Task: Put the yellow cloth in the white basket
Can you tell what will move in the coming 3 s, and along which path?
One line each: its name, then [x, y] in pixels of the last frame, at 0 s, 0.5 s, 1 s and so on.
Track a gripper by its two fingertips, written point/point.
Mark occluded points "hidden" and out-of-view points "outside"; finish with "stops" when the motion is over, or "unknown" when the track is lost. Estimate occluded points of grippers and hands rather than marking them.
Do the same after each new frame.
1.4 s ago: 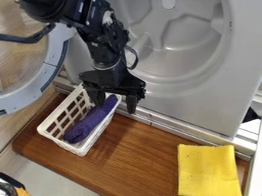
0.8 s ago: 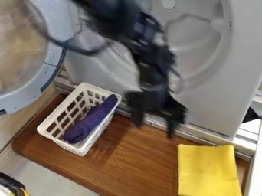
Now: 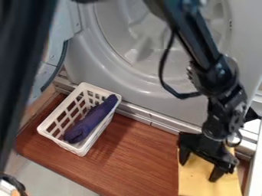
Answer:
yellow cloth: [209, 173] [208, 173] [192, 159] [145, 125] [87, 96] [65, 95] [61, 123]
black gripper: [182, 165]/[212, 181] [187, 171]/[208, 183] [180, 156]/[191, 162] [135, 119]/[143, 123] [77, 94]/[86, 97] [55, 89]/[67, 93] [54, 91]/[79, 95]

